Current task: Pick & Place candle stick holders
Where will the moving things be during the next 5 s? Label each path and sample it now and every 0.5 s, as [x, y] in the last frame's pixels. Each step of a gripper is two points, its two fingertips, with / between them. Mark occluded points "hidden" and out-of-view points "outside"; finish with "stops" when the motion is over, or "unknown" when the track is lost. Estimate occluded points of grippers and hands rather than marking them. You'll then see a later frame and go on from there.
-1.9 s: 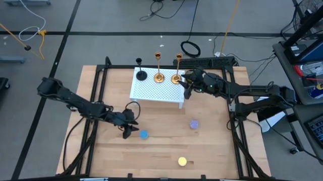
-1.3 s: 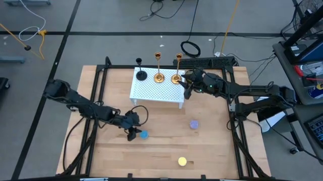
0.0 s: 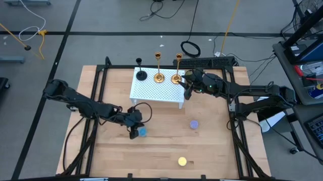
blue candle in glass: [142, 132] [142, 132] [142, 132] [142, 131] [143, 124] [141, 100] [140, 91] [139, 90] stops
robot's left gripper: [144, 126]/[144, 126] [142, 124]/[142, 127] [142, 125]/[142, 129] [142, 127]/[142, 127] [143, 122]/[143, 122] [139, 95]/[139, 95] [138, 86]/[138, 86] [137, 85]/[138, 86] [135, 81]/[136, 84] [134, 83]/[136, 86] [136, 85]/[138, 88]
robot's right gripper: [178, 81]/[182, 76] [179, 83]/[182, 78] [176, 91]/[178, 86] [175, 99]/[176, 93] [175, 98]/[176, 93] [175, 97]/[176, 92] [175, 97]/[176, 92] [175, 97]/[176, 92] [175, 99]/[176, 93] [180, 116]/[180, 110] [194, 120]/[195, 115]

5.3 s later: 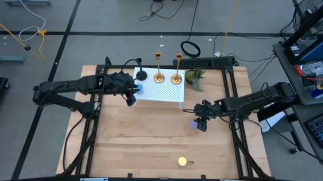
purple candle in glass: [194, 124] [194, 124] [195, 124] [190, 124] [179, 115] [175, 98] [176, 94] stops
robot's left gripper: [138, 86]/[140, 89] [138, 87]/[140, 90] [138, 87]/[140, 90] [138, 87]/[140, 90] [138, 87]/[140, 90] [139, 90]/[140, 94] [140, 93]/[140, 97] stops
robot's right gripper: [194, 120]/[195, 115] [196, 121]/[197, 117] [196, 119]/[196, 119] [191, 121]/[191, 121] [178, 111]/[178, 111] [176, 89]/[176, 89] [177, 89]/[177, 89] [176, 86]/[177, 84] [175, 95]/[175, 91] [179, 142]/[177, 138] [183, 169]/[181, 166]

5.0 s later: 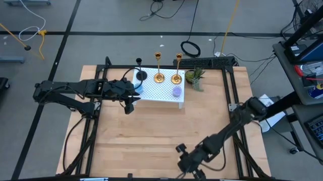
yellow candle in glass: hidden [182, 161] [182, 161] [182, 161] [176, 147] [166, 125] [156, 102] [158, 97] [160, 91] stops
robot's left gripper: [140, 94]/[140, 98] [140, 94]/[141, 98] [142, 93]/[142, 96] [142, 93]/[142, 96] [142, 93]/[142, 96] [142, 95]/[143, 98] [140, 94]/[140, 98] [133, 88]/[134, 92] stops
robot's right gripper: [183, 169]/[181, 166] [185, 170]/[183, 167] [187, 167]/[185, 164] [186, 164]/[184, 163] [180, 163]/[180, 163] [166, 140]/[166, 140] [156, 107]/[156, 107] [158, 91]/[158, 91] [158, 93]/[158, 92] stops

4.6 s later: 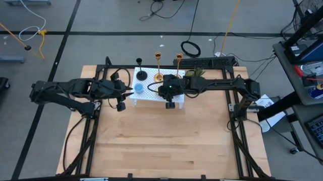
robot's left gripper: [133, 89]/[133, 92] [133, 89]/[133, 92] [131, 87]/[132, 90] [121, 85]/[122, 88] [126, 94]/[126, 98] [129, 104]/[129, 105] [130, 106]/[130, 107] [131, 108]/[131, 108] [128, 106]/[128, 107] stops
robot's right gripper: [159, 94]/[159, 93] [159, 94]/[159, 90] [162, 97]/[162, 92] [183, 106]/[183, 102] [196, 106]/[196, 105] [202, 106]/[202, 106] [202, 109]/[202, 109] [203, 109]/[203, 109] [203, 112]/[203, 112] [203, 112]/[203, 112] [204, 110]/[204, 110]

